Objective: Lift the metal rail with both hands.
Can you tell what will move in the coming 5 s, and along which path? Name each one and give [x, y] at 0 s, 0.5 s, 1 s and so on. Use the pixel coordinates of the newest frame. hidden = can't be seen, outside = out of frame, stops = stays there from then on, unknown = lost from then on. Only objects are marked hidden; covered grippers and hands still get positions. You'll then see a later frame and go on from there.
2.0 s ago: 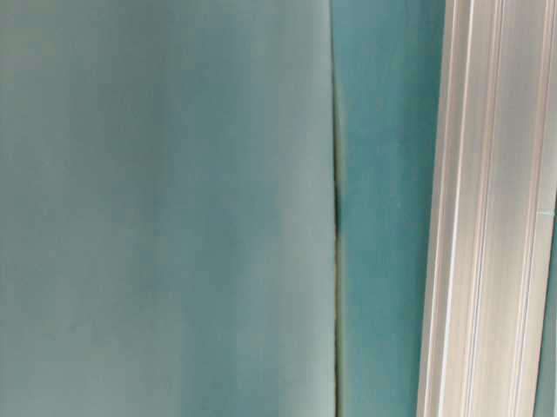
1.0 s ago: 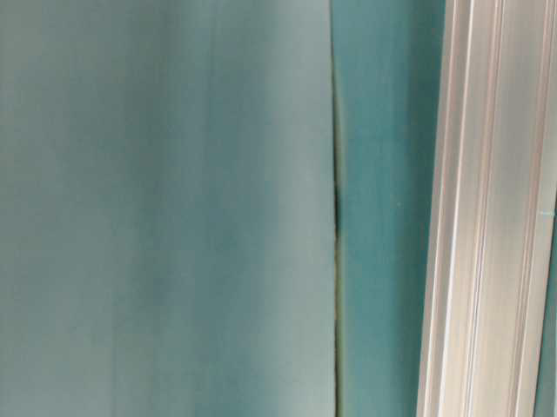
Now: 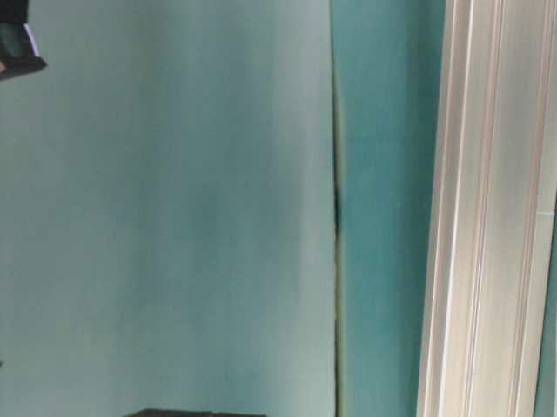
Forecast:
silver metal rail: [493, 209] [493, 209] [493, 209] [493, 209] [493, 209] [493, 209] [494, 208] [380, 205] [210, 199] [54, 191] hidden

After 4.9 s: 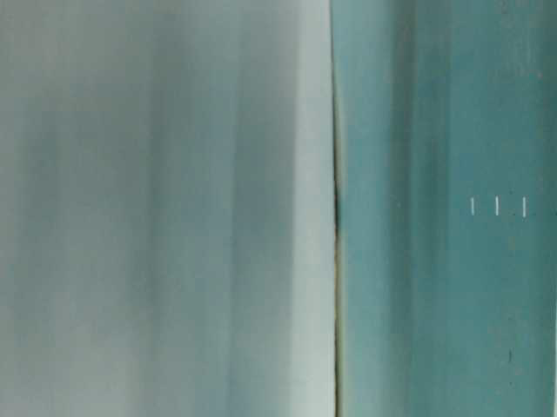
silver metal rail: hidden hidden hidden [168, 186] [275, 188] [376, 193] [441, 205] [467, 209] [480, 207] [490, 210] [493, 212]

